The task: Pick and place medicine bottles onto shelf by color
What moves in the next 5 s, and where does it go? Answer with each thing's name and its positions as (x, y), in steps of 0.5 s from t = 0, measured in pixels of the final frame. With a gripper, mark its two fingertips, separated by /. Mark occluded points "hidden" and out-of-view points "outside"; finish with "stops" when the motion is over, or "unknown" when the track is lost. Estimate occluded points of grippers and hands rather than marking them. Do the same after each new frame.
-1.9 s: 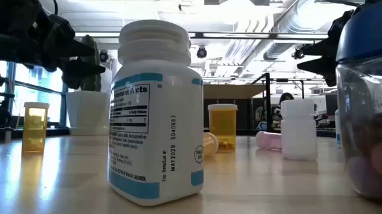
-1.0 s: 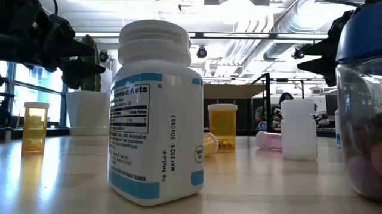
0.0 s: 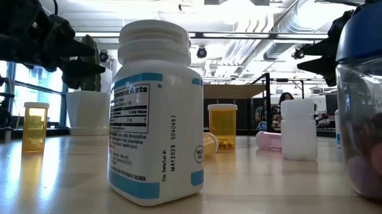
robot's left gripper: (106, 71)/(97, 55) (106, 70)/(97, 55) (106, 72)/(99, 56) (108, 66)/(100, 50) (105, 50)/(93, 27) (95, 34)/(75, 11) (79, 52)/(45, 32) (65, 83)/(23, 69) (63, 108)/(18, 102) (68, 119)/(32, 119) (58, 119)/(39, 119)

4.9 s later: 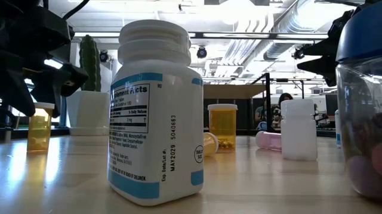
small amber pill bottle with white cap: (40, 127) (54, 124) (97, 91) hidden hidden hidden hidden hidden hidden hidden hidden
robot's left gripper: (59, 119)/(38, 119) (70, 120)/(56, 118) (111, 82)/(104, 80) (142, 43)/(139, 40) (151, 40)/(153, 40) (153, 72)/(155, 71) (152, 78)/(155, 77) (151, 78)/(156, 77) (152, 74)/(159, 72) (155, 56)/(162, 52) (174, 12)/outside
robot's right gripper: (301, 55)/(297, 68) (301, 55)/(297, 68) (301, 55)/(297, 68) (301, 55)/(297, 68) (301, 55)/(297, 68) (301, 55)/(297, 68) (301, 55)/(297, 68) (301, 55)/(297, 68) (301, 55)/(297, 68) (301, 55)/(297, 68) (297, 43)/(294, 58)

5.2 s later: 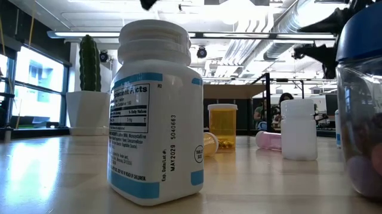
white bottle with blue-striped label: (350, 124) (350, 124) (350, 124) (350, 124) (350, 124) (350, 124) (350, 124) (350, 124) (346, 119) (318, 89) (261, 41)
robot's left gripper: outside outside (134, 0)/outside (133, 0)/outside (133, 1)/outside (133, 1)/outside (133, 1)/outside (133, 1)/outside (133, 1)/outside (135, 4)/outside (141, 24)/(141, 8)
robot's right gripper: (296, 32)/(292, 49) (300, 0)/(296, 18) (296, 15)/(299, 32) (313, 25)/(324, 40) (340, 47)/(355, 59) (341, 64)/(357, 72) (347, 90)/(363, 91) (346, 104)/(361, 102) (355, 102)/(364, 101) (323, 64)/(331, 67) (259, 18)/(266, 26)

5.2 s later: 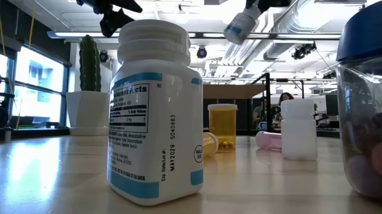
white bottle with blue-striped label: (242, 26) (245, 28) (244, 49) (236, 59) (238, 73) (238, 75) (236, 77) (235, 77) stops
robot's left gripper: (141, 27)/(142, 13) (141, 30)/(143, 17) (141, 30)/(143, 16) (141, 30)/(143, 16) (141, 30)/(143, 16) (141, 30)/(143, 16) (141, 30)/(143, 16) (141, 30)/(143, 16) (135, 32)/(137, 16) (112, 28)/(110, 6) (54, 38)/(41, 12)
robot's right gripper: (248, 11)/(254, 18) (249, 17)/(254, 21) (248, 40)/(253, 43) (240, 49)/(244, 51) (241, 64)/(245, 65) (241, 64)/(244, 65) (239, 67)/(242, 68) (239, 68)/(244, 70) (234, 58)/(239, 61) (241, 34)/(246, 38) (245, 25)/(251, 29)

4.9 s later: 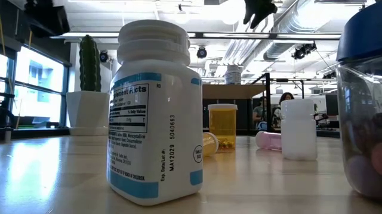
robot's left gripper: (60, 36)/(50, 10) outside outside outside outside outside outside (99, 51)/(96, 37) (132, 42)/(134, 35) (137, 34)/(140, 30) (142, 49)/(144, 46)

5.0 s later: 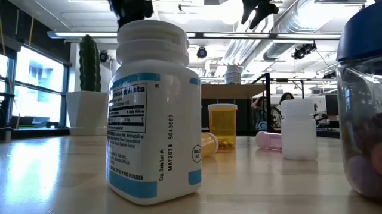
robot's left gripper: (142, 49)/(144, 46) (141, 65)/(142, 63) (144, 66)/(146, 63) (145, 63)/(147, 61) (145, 44)/(148, 40) (139, 30)/(141, 19) (124, 20)/(122, 3) (118, 9)/outside (115, 4)/outside stops
robot's right gripper: (243, 25)/(250, 30) (243, 25)/(251, 30) (243, 25)/(251, 30) (244, 24)/(251, 29) (245, 13)/(251, 19) outside outside/(265, 0) outside/(292, 4) outside/(316, 14) (301, 11)/(294, 36) (287, 54)/(280, 71)

